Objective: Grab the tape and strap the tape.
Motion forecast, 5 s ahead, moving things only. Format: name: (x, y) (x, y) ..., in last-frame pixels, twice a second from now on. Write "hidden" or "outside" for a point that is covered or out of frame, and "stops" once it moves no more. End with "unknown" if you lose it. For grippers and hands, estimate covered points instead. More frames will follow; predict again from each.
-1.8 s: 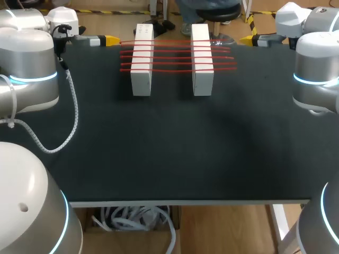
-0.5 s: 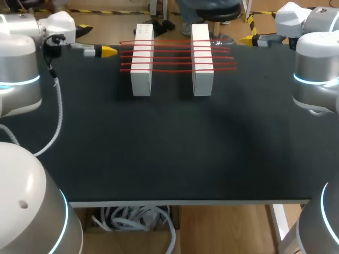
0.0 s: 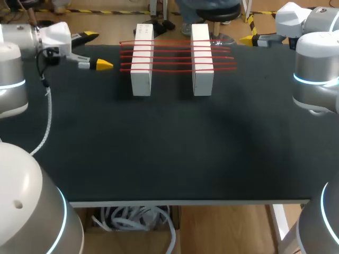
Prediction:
robot's left gripper: (105, 49) (106, 58) (109, 63) (113, 66) (115, 67) (117, 68) (119, 69) (118, 70) (119, 70) (118, 67) (115, 65)

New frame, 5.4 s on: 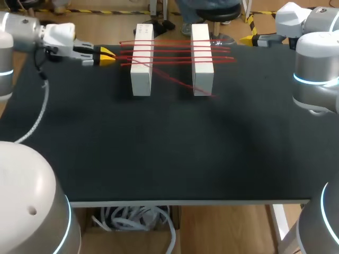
red cable tie: (166, 76) (165, 78) (166, 68) (167, 62) (168, 57) (169, 51) stops
robot's left gripper: (111, 57) (110, 62) (107, 62) (106, 60) (106, 55) (106, 50) stops
robot's right gripper: (257, 27) (257, 27) (257, 27) (257, 27) (257, 27) (257, 27) (257, 27) (257, 26) (264, 29) (260, 43) (250, 53)

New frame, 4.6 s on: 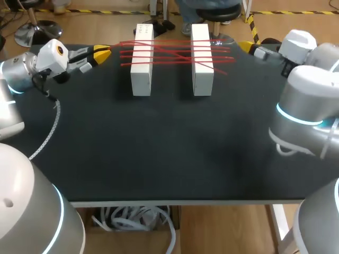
robot's right gripper: (259, 46) (247, 56) (236, 65) (226, 67) (220, 67) (215, 62) (213, 58) (216, 58) (213, 59) (205, 52) (206, 47)

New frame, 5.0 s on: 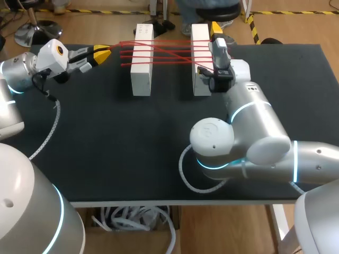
red cable tie: (169, 53) (170, 51) (171, 50) (173, 46) (172, 47) (172, 48) (173, 45) (174, 43) stops
robot's right gripper: (206, 47) (208, 44) (211, 43) (210, 43) (212, 45) stops

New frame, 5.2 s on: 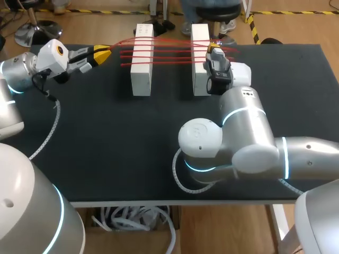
red cable tie: (173, 41) (173, 40) (173, 35) (173, 32) (172, 32) (172, 33) (174, 31) (175, 29) stops
robot's left gripper: (106, 50) (104, 45) (106, 37) (105, 29) (104, 27) (104, 26) (106, 24) (108, 21) (109, 18) stops

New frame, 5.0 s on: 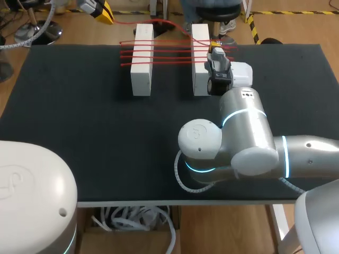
red cable tie: (175, 26) (175, 24) (176, 38) (174, 46) (172, 46) (170, 47) (170, 47) (169, 48) (165, 51) stops
robot's right gripper: (213, 46) (214, 40) (216, 32) (206, 28) (197, 22) (199, 21) (199, 21) (198, 24) (189, 22) (187, 21) (186, 21)

